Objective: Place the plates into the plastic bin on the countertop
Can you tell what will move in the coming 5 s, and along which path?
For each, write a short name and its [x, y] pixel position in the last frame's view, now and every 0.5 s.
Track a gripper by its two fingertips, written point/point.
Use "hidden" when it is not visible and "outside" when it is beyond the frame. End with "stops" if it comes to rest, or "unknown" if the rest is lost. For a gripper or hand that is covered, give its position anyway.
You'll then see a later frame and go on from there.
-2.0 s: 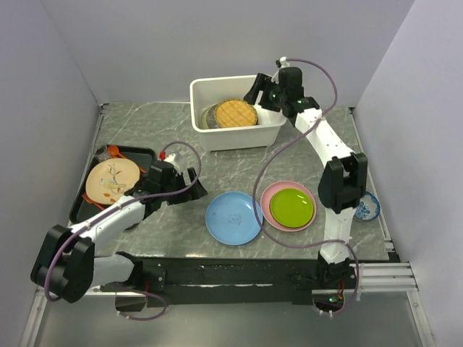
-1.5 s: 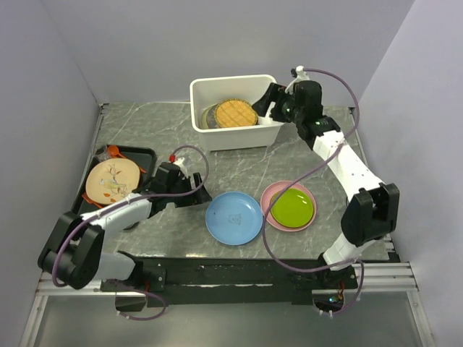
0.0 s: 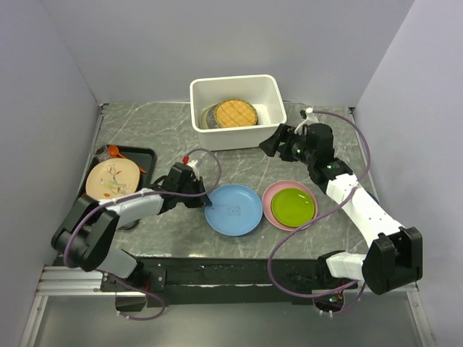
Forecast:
blue plate: [233, 210] [235, 201] [238, 193] [242, 190] [244, 191] [244, 192] [242, 193] [241, 191] [237, 188] [236, 177] [233, 153]
robot's left gripper: [211, 203]/[211, 203] [208, 195]/[209, 195] [215, 187]/[215, 187] [219, 185]/[219, 185] [220, 185]/[221, 184] [214, 184]/[226, 182] [210, 181]/[227, 179] [193, 179]/[210, 175] [181, 183]/[199, 176] [184, 187]/[203, 180] [184, 187]/[202, 179]
robot's right gripper: [260, 144]/[276, 148] [252, 155]/[267, 158] [254, 172]/[267, 174] [256, 184]/[265, 186] [260, 184]/[262, 184] [259, 186]/[260, 186] [259, 186]/[260, 186] [257, 186]/[258, 187] [252, 182]/[253, 183] [253, 171]/[254, 172] [251, 146]/[252, 147]

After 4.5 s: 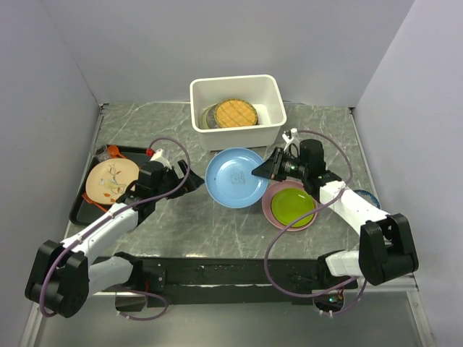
blue plate: [237, 178] [233, 154] [227, 126] [224, 103] [226, 96] [227, 95] [227, 95] [228, 94] [230, 103] [227, 113] [230, 115]
robot's right gripper: [253, 172]/[254, 172] [251, 147]/[252, 147] [243, 122]/[244, 122] [240, 97]/[242, 98] [247, 97]/[249, 98] [243, 94]/[244, 94] [242, 95]/[243, 96] [243, 95]/[245, 96] [244, 103]/[246, 104] [240, 103]/[250, 109] [237, 98]/[253, 104]

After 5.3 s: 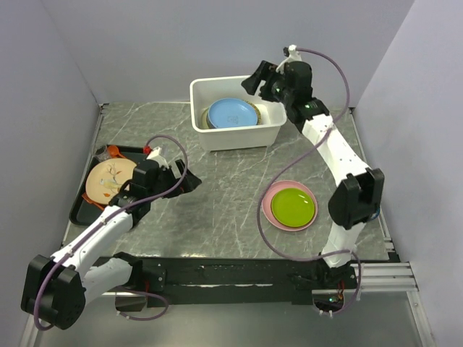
lime green plate: [292, 207] [292, 207] [292, 207] [292, 207] [292, 207] [292, 207] [293, 207] [294, 208] [295, 210] [292, 212] [280, 205]
robot's left gripper: [181, 186]/[200, 180] [196, 190]/[214, 186] [220, 188]/[238, 187] [244, 186]/[262, 187] [257, 193]/[274, 195] [268, 198]/[283, 200] [272, 198]/[288, 201] [272, 199]/[286, 202] [277, 204]/[279, 204] [277, 203]/[278, 203] [266, 197]/[266, 197]
robot's right gripper: [242, 84]/[259, 88] [259, 130]/[277, 134] [275, 154]/[292, 159] [291, 166]/[306, 174] [300, 173]/[313, 182] [303, 181]/[316, 191] stops

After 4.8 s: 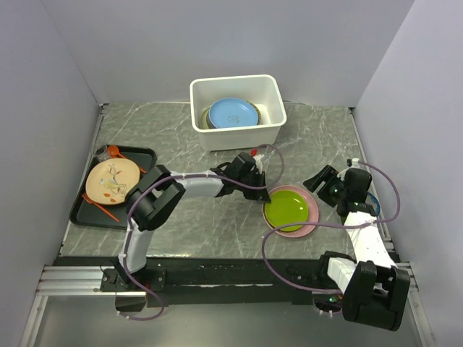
lime green plate: [286, 210] [267, 192] [246, 185] [234, 190] [229, 188] stops
pink plate: [291, 211] [290, 211] [289, 211] [289, 211] [283, 211] [277, 211] [272, 198] [273, 193] [276, 181] [258, 164] [238, 142]
robot's left gripper: [270, 201]/[270, 201] [256, 187]/[256, 187] [226, 185]/[226, 185] [216, 188]/[216, 188] [204, 186]/[218, 182] [196, 180]/[214, 174] [193, 179]/[212, 173] [191, 179]/[210, 173] [187, 181]/[207, 175] [176, 184]/[195, 176] [171, 189]/[190, 181]
robot's right gripper: [305, 182]/[318, 192] [305, 185]/[317, 194] [304, 192]/[317, 203] [303, 195]/[315, 206] [296, 198]/[308, 206] [291, 200]/[300, 206] [294, 204]/[295, 204] [297, 199]/[297, 199] [301, 189]/[301, 189] [286, 172]/[286, 172] [263, 145]/[263, 145]

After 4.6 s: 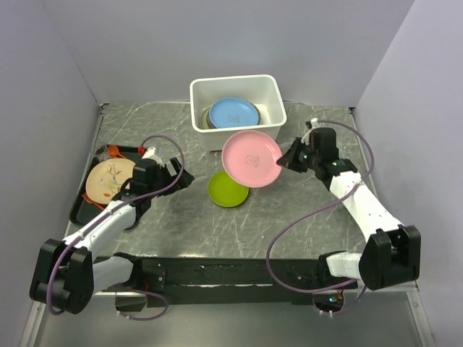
pink plate: [252, 159] [233, 135] [228, 111] [228, 102] [231, 98] [233, 97] [233, 98] [233, 106] [234, 111] stops
robot's right gripper: [278, 162]/[278, 162] [258, 137]/[259, 137] [254, 113]/[254, 113] [252, 105]/[252, 105] [257, 101]/[257, 102] [257, 100]/[257, 100] [256, 102]/[257, 102] [255, 108]/[256, 108] [250, 106]/[260, 110] [250, 93]/[264, 99] [252, 102]/[267, 107]

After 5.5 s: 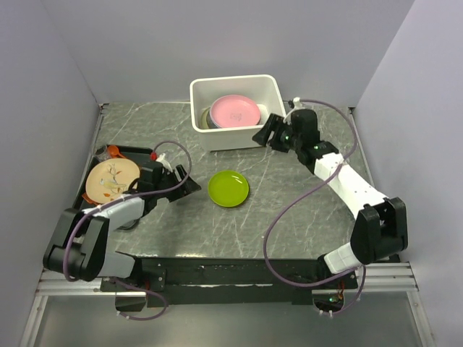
lime green plate: [228, 188] [228, 188] [228, 188] [228, 189] [229, 188] [229, 183] [229, 181] [232, 180] stops
robot's left gripper: [188, 193]/[200, 187] [201, 186]/[210, 182] [207, 189]/[213, 186] [209, 188]/[211, 188] [210, 187]/[210, 187] [209, 181]/[209, 181] [209, 180]/[209, 180] [212, 178]/[212, 178] [215, 177]/[215, 177] [214, 179]/[214, 179] [204, 177]/[217, 173]
robot's right gripper: [254, 138]/[267, 142] [253, 170]/[266, 174] [252, 171]/[264, 175] [252, 171]/[264, 175] [252, 171]/[264, 175] [253, 174]/[265, 178] [251, 174]/[263, 178] [249, 174]/[260, 178] [246, 177]/[253, 180] [245, 180]/[246, 180] [245, 180]/[246, 180]

